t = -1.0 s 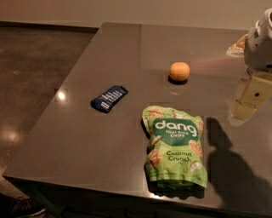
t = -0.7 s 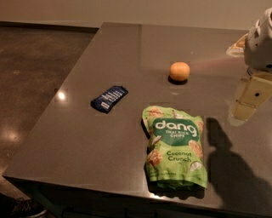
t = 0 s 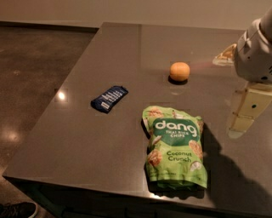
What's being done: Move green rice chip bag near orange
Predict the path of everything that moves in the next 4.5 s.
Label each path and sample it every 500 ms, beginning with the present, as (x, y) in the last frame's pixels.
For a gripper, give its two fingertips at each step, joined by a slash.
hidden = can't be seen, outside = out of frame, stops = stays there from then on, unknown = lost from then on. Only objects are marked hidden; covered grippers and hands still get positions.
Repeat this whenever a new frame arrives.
robot gripper: (213, 63)/(233, 136) (195, 74)/(226, 147) (176, 86)/(221, 155) (158, 97)/(217, 159) (145, 112)/(215, 161) (147, 116)/(218, 161) (148, 120)/(220, 161) (163, 124)/(206, 147) (179, 128)/(192, 134) (184, 127)/(189, 129)

